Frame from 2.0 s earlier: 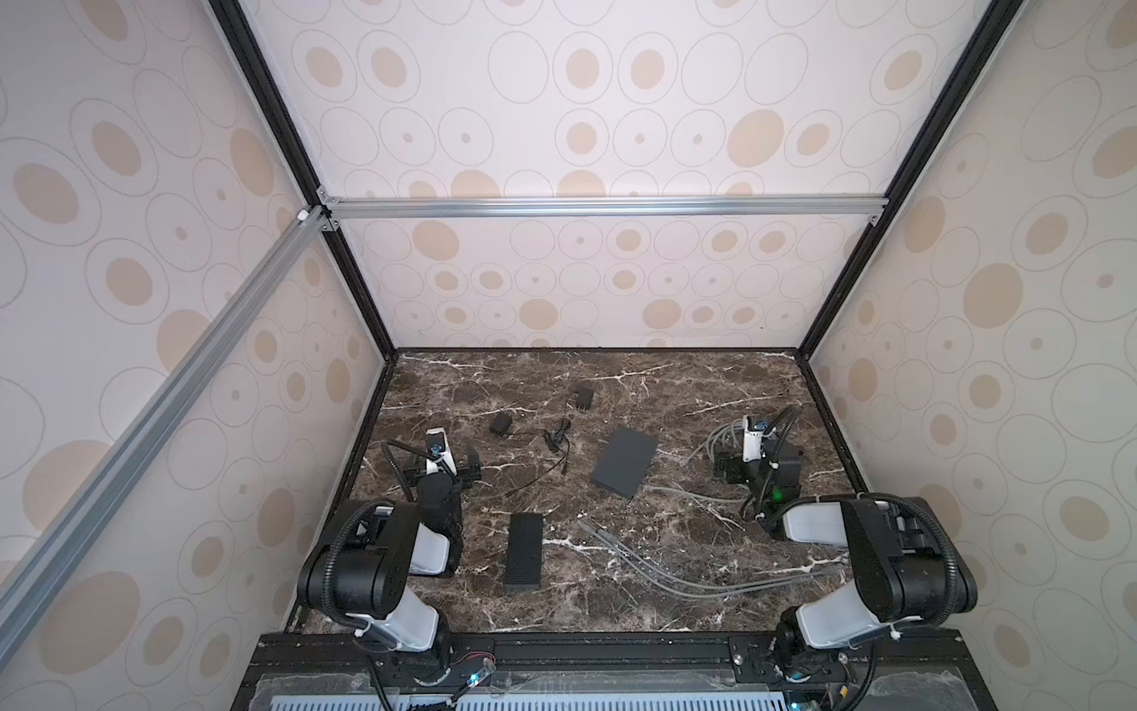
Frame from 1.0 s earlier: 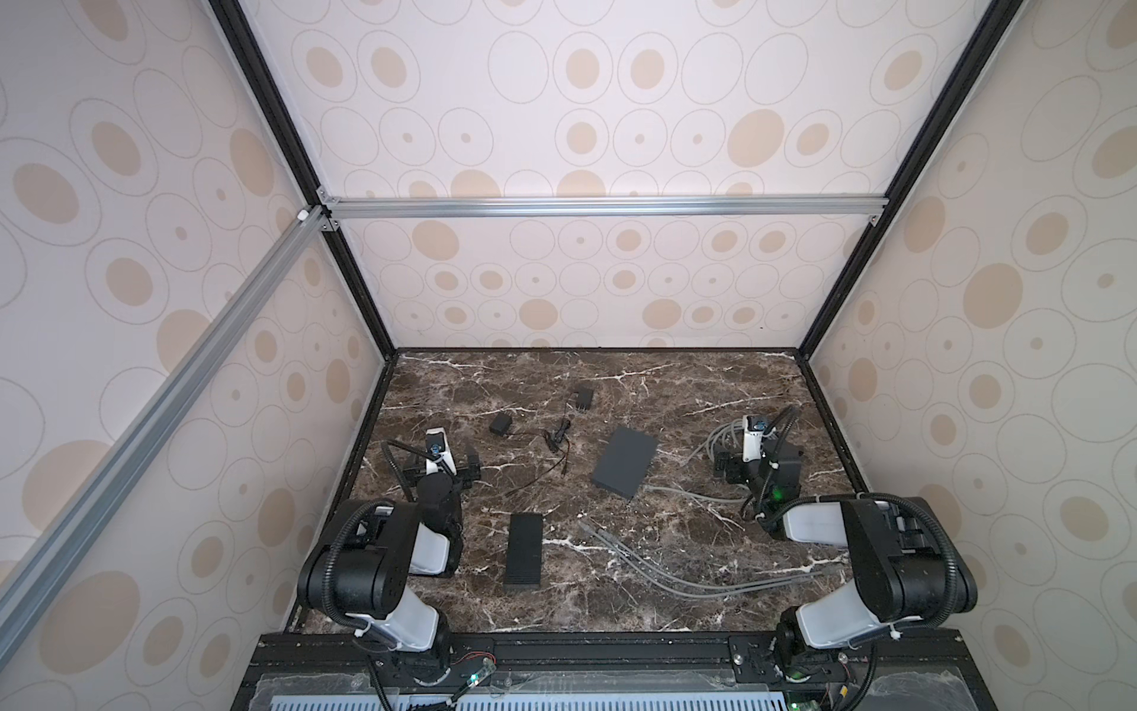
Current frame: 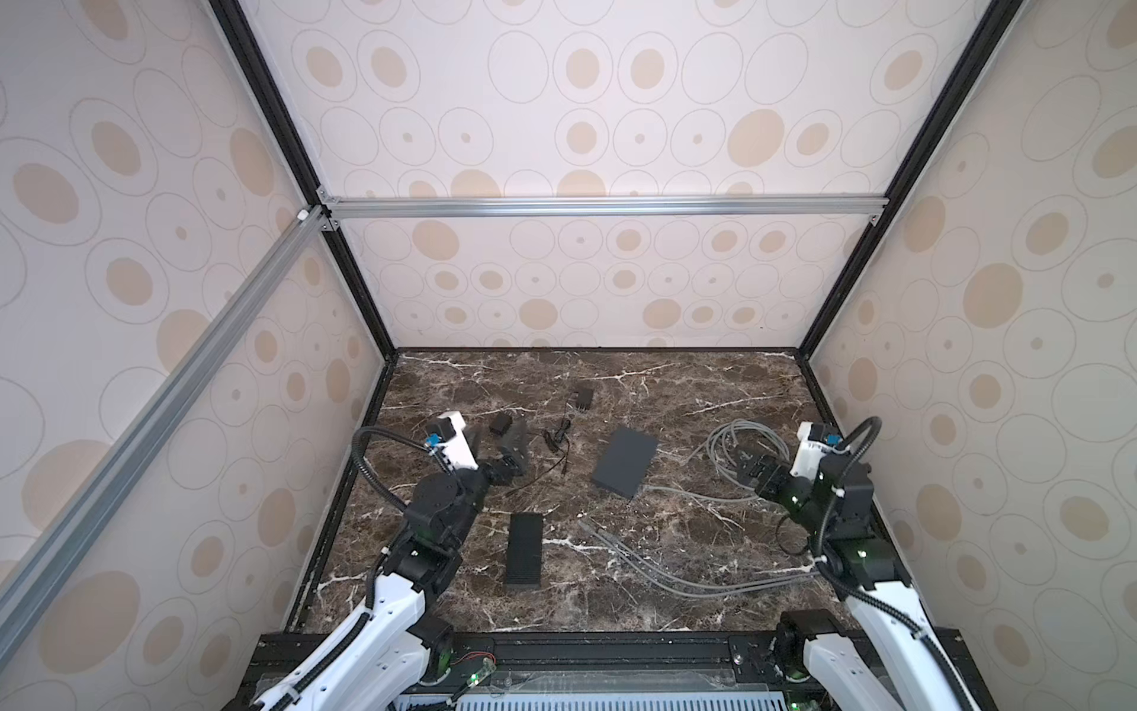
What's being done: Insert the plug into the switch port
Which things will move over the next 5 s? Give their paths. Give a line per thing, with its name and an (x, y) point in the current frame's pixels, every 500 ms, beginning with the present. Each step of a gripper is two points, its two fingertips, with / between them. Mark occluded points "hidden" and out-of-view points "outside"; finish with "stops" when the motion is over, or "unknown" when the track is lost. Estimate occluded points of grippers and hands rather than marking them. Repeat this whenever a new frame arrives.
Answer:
black power adapter: (501, 423) (501, 423) (501, 423) (501, 423) (501, 423) (501, 423) (501, 423) (524, 434) (529, 437) stops
black barrel plug on thin cord: (510, 492) (510, 492) (510, 492) (510, 492) (510, 492) (511, 492) (511, 492) (534, 497) (542, 500) stops
left gripper: (519, 428)/(528, 467) (531, 495)/(535, 524) (527, 466)/(532, 492) (513, 458)/(516, 489) (506, 464)/(506, 499) (507, 466)/(507, 501) (511, 466)/(511, 500) (534, 487)/(524, 521) (548, 501)/(529, 530) (546, 506)/(528, 528) (537, 508)/(530, 518)
right gripper: (753, 453)/(739, 478) (694, 505)/(692, 530) (630, 476)/(634, 506) (555, 449)/(558, 479) (536, 451)/(538, 479) (536, 459)/(539, 479) (538, 466)/(541, 478) (567, 453)/(569, 461) stops

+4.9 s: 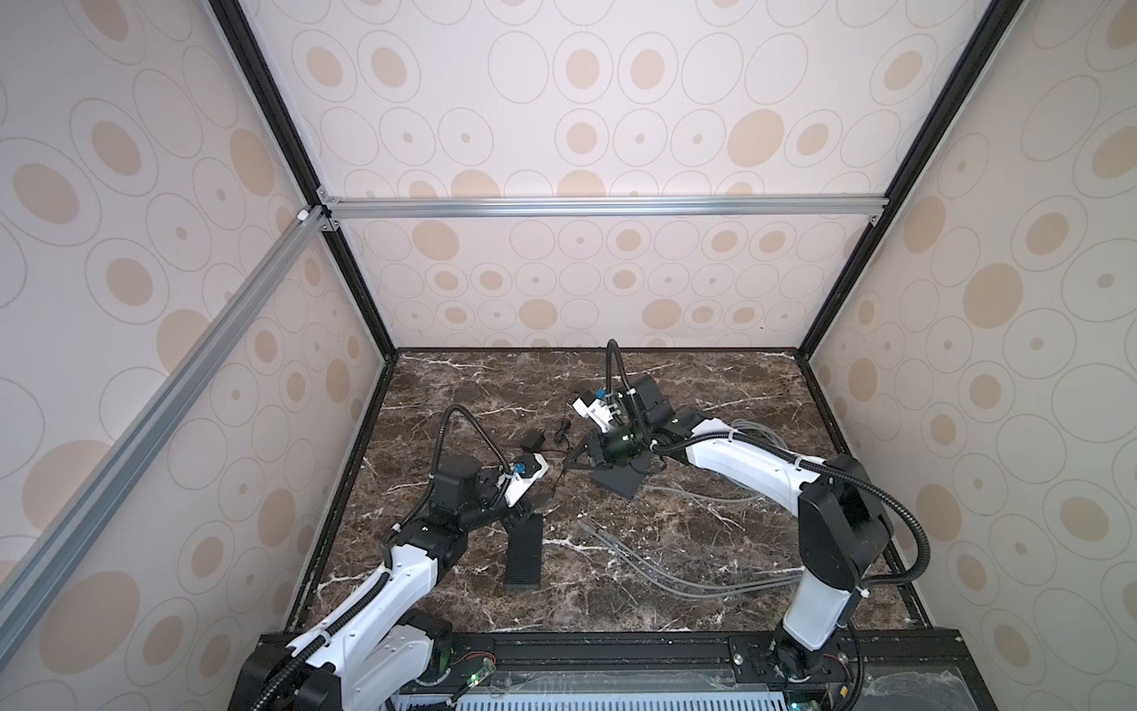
black barrel plug on thin cord: (544, 501) (543, 501) (542, 501) (542, 501) (556, 491) (564, 498) (561, 501) (561, 501) (561, 502) (564, 505) (574, 515)
left gripper: (537, 508)/(529, 519) (537, 507)/(530, 516) (537, 507)/(531, 514) (537, 507)/(531, 514) (558, 488)/(554, 495) (567, 493)/(564, 501) (563, 498)/(560, 505) (563, 498)/(560, 505) (561, 498)/(556, 508) (552, 502)/(539, 521) (547, 516)/(524, 533)
right gripper: (568, 460)/(570, 467) (570, 454)/(571, 462) (571, 451)/(573, 459) (586, 466)/(592, 476) (593, 486)/(598, 504) (586, 492)/(593, 516) (571, 496)/(583, 519) (566, 497)/(577, 515) (565, 501)/(570, 508) (568, 503)/(573, 510) (581, 513)/(584, 521)

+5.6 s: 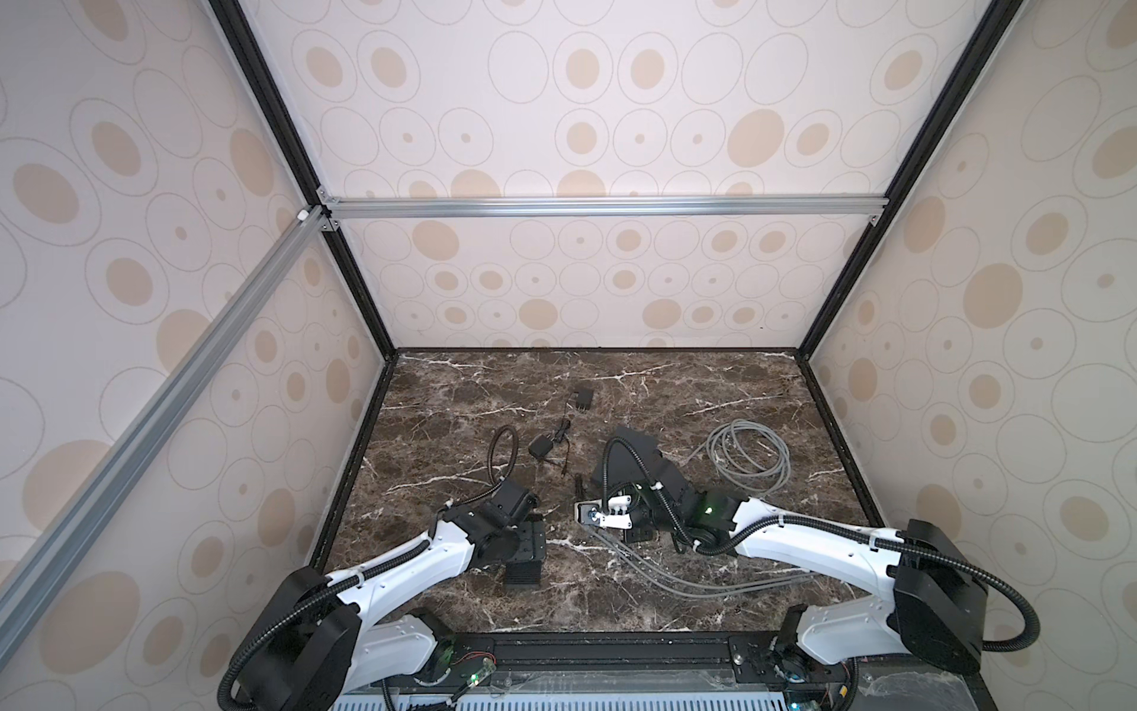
black network switch: (524, 549) (529, 536) (547, 509) (537, 525) (524, 543) (510, 562) stops
black barrel plug on thin cord: (586, 528) (587, 528) (592, 530) (591, 530) (590, 531) (588, 531) (588, 531) (583, 540) (576, 551) (569, 561) (561, 569)
left gripper: (542, 533)/(506, 547) (549, 533)/(510, 532) (565, 515)/(531, 500) (548, 540)/(528, 511) (526, 562)/(521, 527) (504, 585)/(513, 542) (533, 543)/(521, 517) (526, 525)/(518, 517) (512, 512)/(512, 524) (499, 511)/(503, 535) (489, 525)/(489, 554)
right gripper: (597, 524)/(597, 533) (598, 525)/(598, 534) (602, 526)/(602, 535) (602, 526)/(602, 535) (600, 527)/(600, 536) (599, 528)/(599, 537) (599, 528)/(599, 537) (594, 538)/(593, 547) (588, 551)/(585, 559) (581, 561)/(578, 570) (574, 569)/(570, 578)

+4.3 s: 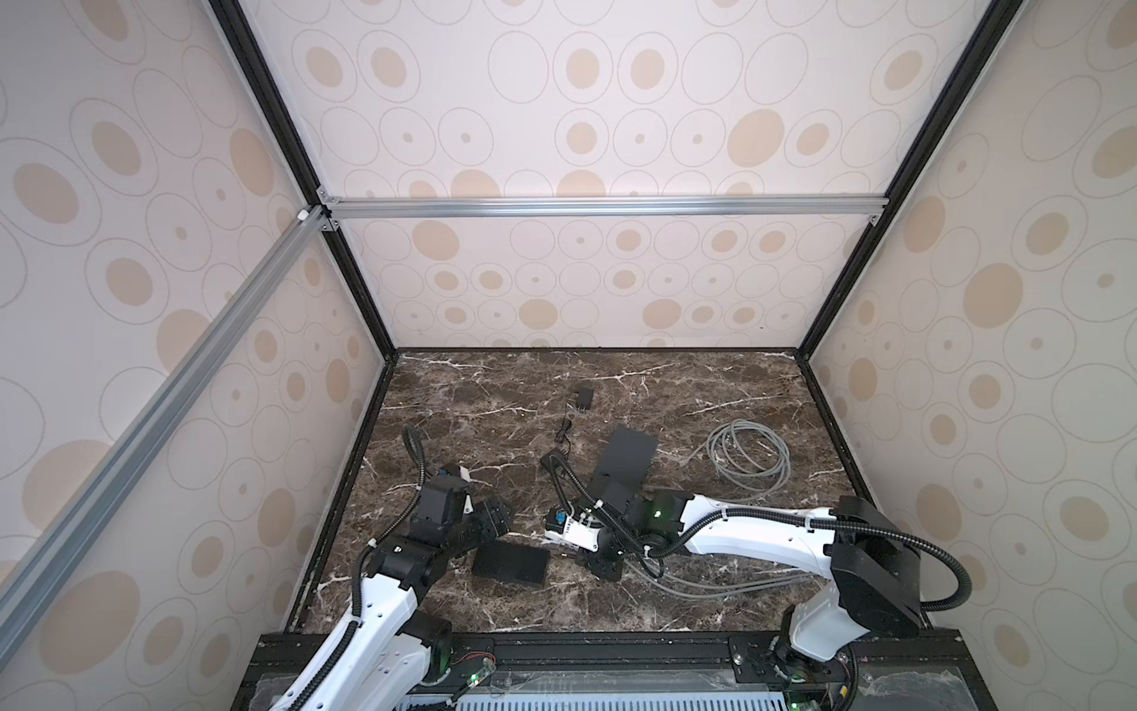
black barrel plug on thin cord: (572, 558) (564, 566) (558, 571) (555, 572) (552, 572) (550, 572) (549, 572) (546, 571) stops
left gripper: (503, 505)/(508, 528) (493, 519)/(495, 547) (486, 531)/(484, 560) (486, 537)/(479, 566) stops
right gripper: (585, 558)/(581, 567) (577, 566)/(573, 575) (571, 571)/(567, 580) (567, 572)/(564, 581) (564, 572)/(561, 581) (563, 571)/(559, 580) (561, 571)/(558, 579) (559, 569)/(555, 578) (558, 567)/(554, 576) stops

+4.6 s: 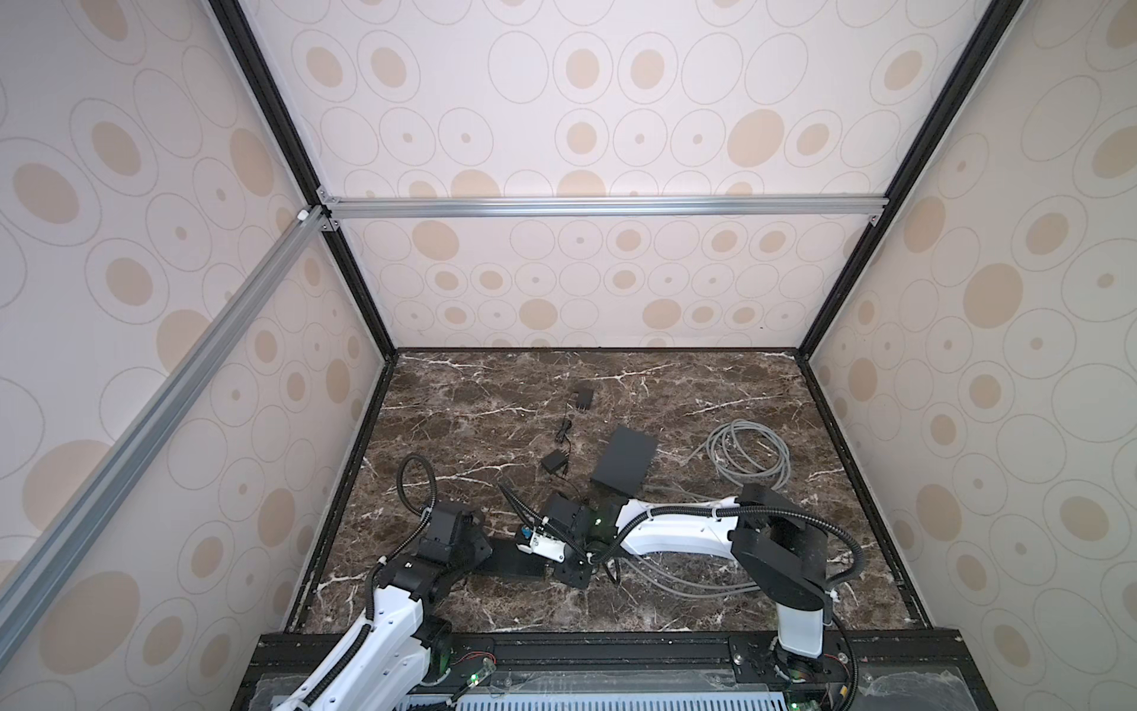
left gripper: (485, 539)/(478, 571) (484, 538)/(477, 571) (484, 537)/(477, 571) (483, 537)/(476, 571) (483, 537)/(476, 571) (484, 536)/(478, 571) (488, 535)/(483, 571) (495, 519)/(491, 550) (538, 466)/(536, 496) (566, 450)/(553, 471) (567, 461)/(545, 472)
right gripper: (556, 563)/(552, 572) (554, 561)/(551, 569) (551, 558)/(549, 566) (549, 555)/(547, 563) (549, 553)/(547, 562) (551, 553)/(549, 562) (557, 554)/(555, 563) (582, 554)/(578, 569) (645, 542)/(654, 573) (680, 549)/(701, 587) (680, 557)/(702, 595)

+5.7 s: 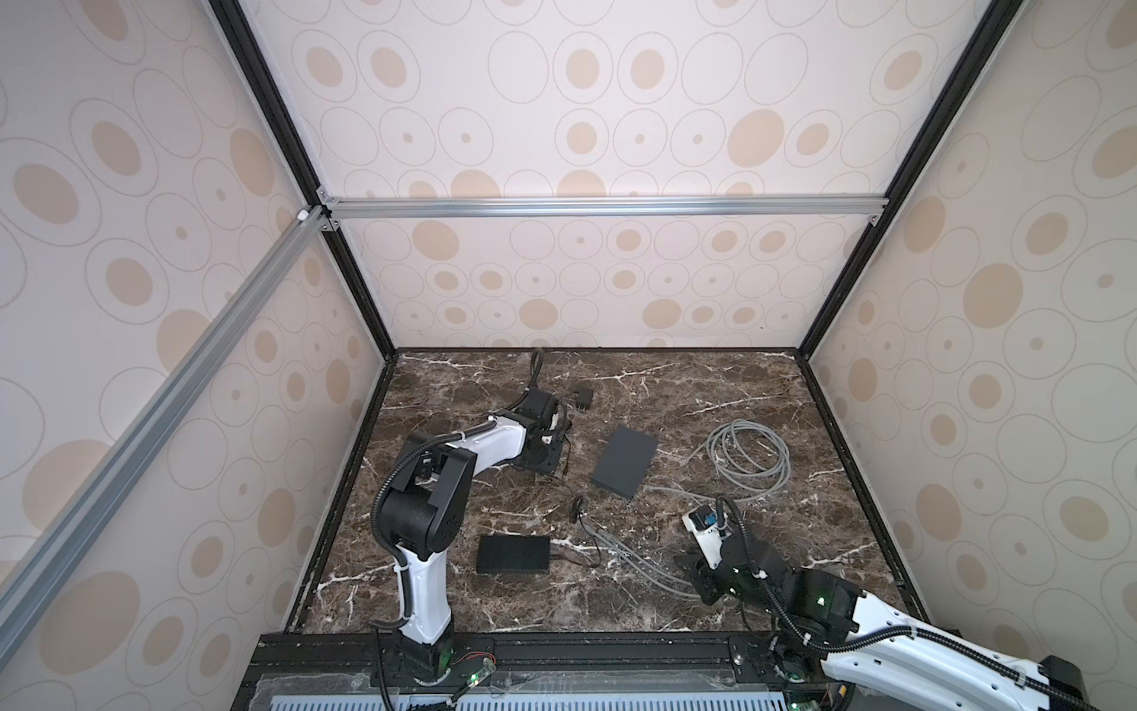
black network switch: (513, 553) (509, 546) (502, 536) (496, 533) (496, 533) (496, 533) (496, 533) (501, 528) (513, 518) (520, 510) (524, 505)
black power adapter: (547, 462) (515, 441) (478, 419) (441, 425) stops
black barrel plug on thin cord: (558, 556) (551, 540) (539, 516) (531, 508) (531, 508) (531, 508) (531, 508) (535, 501) (542, 487) (546, 478) (549, 473)
left gripper: (558, 464)/(537, 471) (526, 443)/(504, 449) (491, 420)/(468, 426) (457, 421)/(430, 432) (464, 446)/(470, 467) (465, 498)/(477, 526) (463, 523)/(478, 554) (477, 522)/(497, 549) (489, 510)/(510, 536) (491, 502)/(511, 529) (492, 498)/(512, 524)

